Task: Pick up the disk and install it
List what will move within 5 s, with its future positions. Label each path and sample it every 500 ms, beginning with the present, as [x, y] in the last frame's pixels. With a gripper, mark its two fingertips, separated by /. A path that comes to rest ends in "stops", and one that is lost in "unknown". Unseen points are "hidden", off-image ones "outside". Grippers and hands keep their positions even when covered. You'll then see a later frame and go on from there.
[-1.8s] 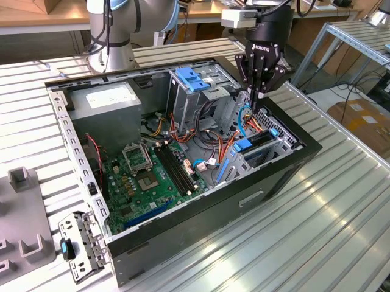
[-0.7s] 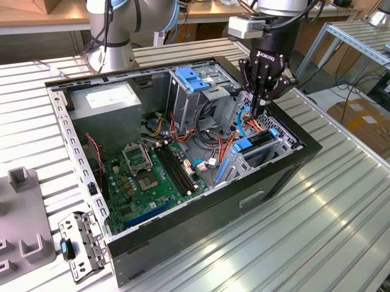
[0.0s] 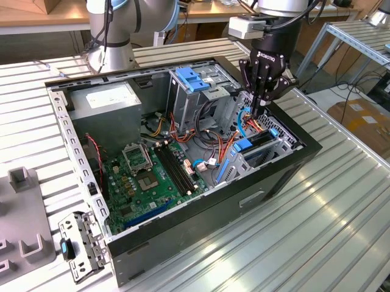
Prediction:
gripper: [257, 112]/[259, 113] [257, 112]/[259, 113] [257, 112]/[259, 114] [254, 114]/[257, 116] [255, 116]/[257, 118] [257, 119]/[259, 121] [259, 120]/[261, 122] [258, 123]/[260, 124] [258, 125]/[260, 127] stops

